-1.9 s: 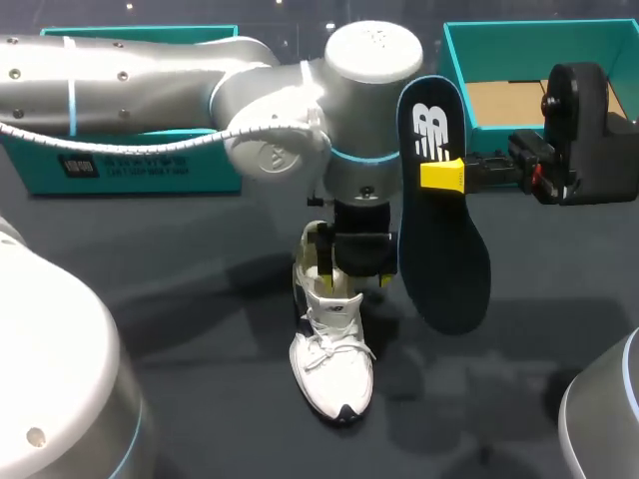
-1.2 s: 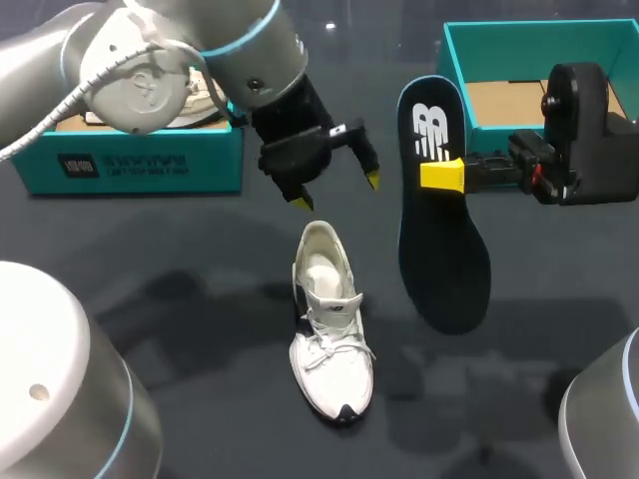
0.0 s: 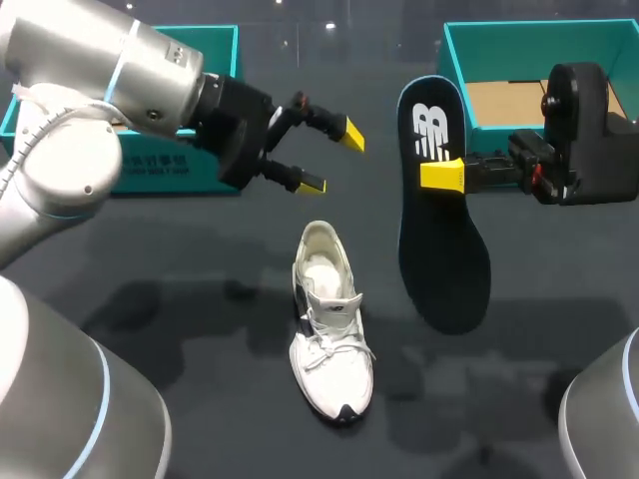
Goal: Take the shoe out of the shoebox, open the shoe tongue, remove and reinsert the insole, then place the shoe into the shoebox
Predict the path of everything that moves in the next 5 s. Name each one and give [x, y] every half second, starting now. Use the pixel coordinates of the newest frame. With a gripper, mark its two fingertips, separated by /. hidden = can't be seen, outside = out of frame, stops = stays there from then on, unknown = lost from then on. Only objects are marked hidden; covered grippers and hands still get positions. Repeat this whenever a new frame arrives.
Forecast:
black and blue insole: [442, 210] [442, 210] [448, 208] [445, 183] [441, 165] [435, 160] [430, 154] [421, 148] [411, 142] [401, 137] [394, 139]
robot's left gripper: [360, 149]/[326, 186] [355, 116]/[333, 161] [342, 102]/[333, 150] [337, 95]/[329, 147] [337, 93]/[328, 146] [337, 93]/[328, 145] [340, 89]/[334, 139] [346, 90]/[340, 139] [353, 98]/[348, 148] [361, 103]/[355, 152] [375, 107]/[368, 147]
robot's right gripper: [419, 175]/[418, 173] [419, 175]/[418, 173] [426, 169]/[425, 168] [427, 132]/[427, 132] [425, 117]/[424, 117] [431, 109]/[430, 110] [419, 105]/[419, 106] [409, 103]/[409, 104] [394, 90]/[394, 92] [385, 91]/[385, 94] [373, 94]/[373, 97]

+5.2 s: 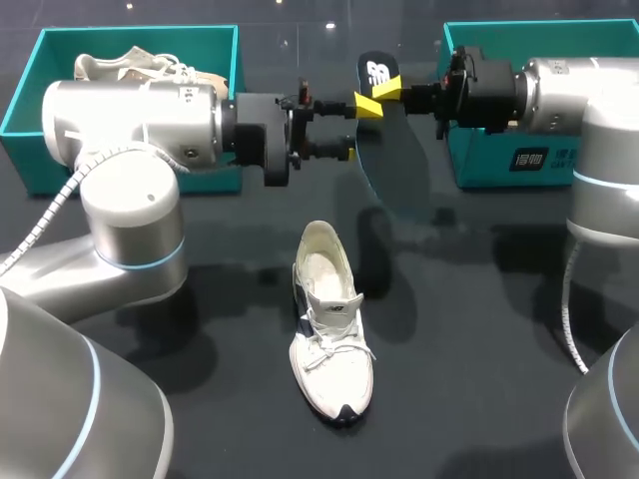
black and blue insole: [392, 140] [392, 140] [392, 139] [387, 136] [377, 132] [361, 130] [336, 130] [311, 130] [303, 124] [306, 115] [306, 116]
robot's left gripper: [380, 113]/[374, 143] [387, 120]/[382, 140] [387, 121]/[384, 135] [388, 124]/[387, 128] [388, 122]/[387, 124] [349, 133]/[348, 136] [315, 146]/[315, 150] [301, 145]/[301, 149] [297, 123]/[297, 126] [300, 122]/[300, 125] [304, 121]/[304, 123]
robot's right gripper: [372, 94]/[372, 97] [372, 94]/[372, 96] [372, 94]/[371, 96] [372, 94]/[372, 96] [376, 83]/[374, 102] [409, 85]/[397, 129] [418, 93]/[407, 138] stops

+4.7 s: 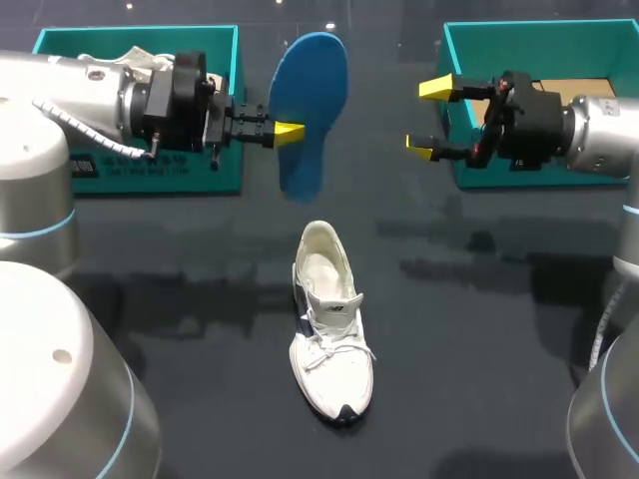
black and blue insole: [308, 112] [304, 118] [301, 142] [302, 157] [307, 174] [316, 183] [324, 193] [326, 192] [328, 192] stops
robot's left gripper: [303, 127]/[303, 130] [300, 123]/[300, 125] [298, 141]/[297, 140] [299, 143]/[298, 141] [306, 163]/[305, 160] [316, 174]/[316, 171] [322, 177]/[322, 174] [325, 177]/[325, 174] [327, 175]/[327, 172] stops
robot's right gripper: [418, 93]/[407, 138] [419, 93]/[407, 138] [418, 93]/[407, 138] [418, 93]/[407, 138] [418, 93]/[406, 138] [406, 89]/[411, 132] [390, 63]/[416, 110] [357, 48]/[405, 89] [315, 56]/[381, 80] [288, 73]/[361, 78] [273, 79]/[345, 74]

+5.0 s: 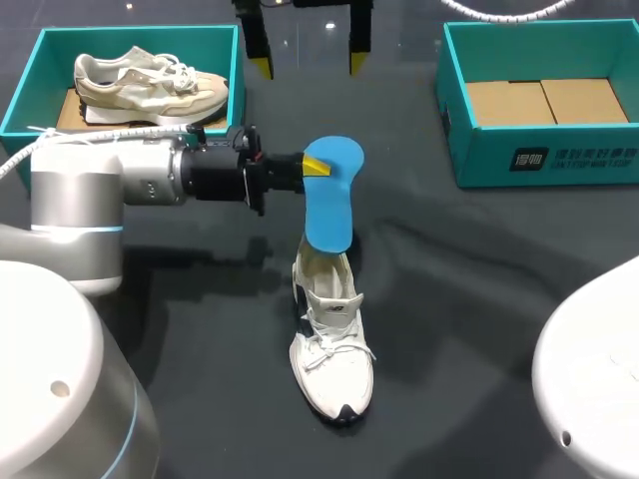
black and blue insole: [332, 192] [332, 188] [326, 181] [321, 172] [313, 161] [306, 146] [301, 117] [297, 101] [294, 85] stops
robot's left gripper: [330, 174]/[330, 171] [329, 171]/[329, 168] [325, 164]/[325, 161] [319, 157]/[319, 154] [311, 149]/[311, 147] [304, 137]/[303, 136] [300, 117]/[299, 117] [297, 107]/[296, 109] [293, 95]/[292, 97] [293, 96]/[292, 98] [293, 100]/[293, 103]
robot's right gripper: [273, 79]/[345, 74] [275, 71]/[347, 71] [299, 61]/[371, 72] [328, 63]/[396, 86] [345, 60]/[404, 96] [367, 77]/[414, 121] [387, 82]/[416, 132] [404, 82]/[414, 136] [413, 88]/[412, 142] stops

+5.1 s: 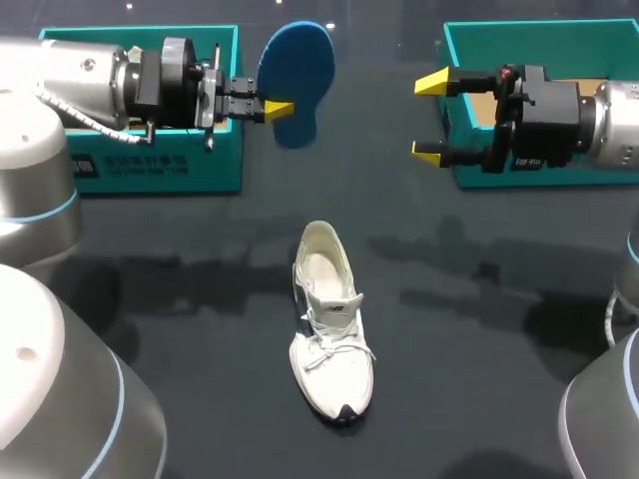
black and blue insole: [296, 80] [304, 93] [306, 106] [316, 117] [316, 123] [320, 132] [323, 143] [326, 145] stops
robot's left gripper: [294, 101]/[294, 104] [300, 103]/[300, 107] [301, 105]/[301, 109] [311, 115]/[311, 119] [309, 114]/[309, 117] [314, 126]/[314, 129] [319, 137]/[318, 140] [321, 138]/[320, 141] stops
robot's right gripper: [414, 90]/[412, 144] [414, 90]/[412, 143] [406, 92]/[403, 147] [385, 100]/[384, 156] [385, 103]/[383, 158] [367, 122]/[368, 173] [352, 133]/[355, 172] [340, 146]/[342, 165] [333, 151]/[335, 166] [326, 154]/[328, 165] [322, 158]/[322, 162]

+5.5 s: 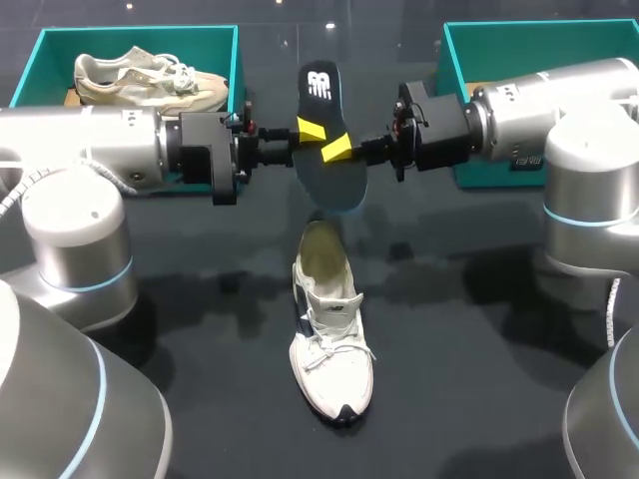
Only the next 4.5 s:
black and blue insole: [329, 142] [338, 147] [342, 146] [348, 144] [346, 145] [362, 147] [371, 150] [364, 149] [340, 155] [337, 157]
robot's left gripper: [323, 137]/[322, 147] [290, 126]/[277, 172] [279, 123]/[265, 173] [252, 113]/[241, 172] [242, 117]/[231, 175] [256, 176]/[247, 220] [253, 210]/[243, 253] [258, 226]/[244, 270] [267, 241]/[250, 284] [269, 248]/[253, 290]
robot's right gripper: [322, 157]/[322, 160] [332, 161]/[332, 163] [335, 162]/[335, 165] [345, 166]/[345, 167] [340, 165]/[340, 166] [361, 167]/[361, 168] [365, 175]/[365, 175] [359, 176]/[359, 177] [333, 183]/[333, 183] [330, 189]/[330, 188]

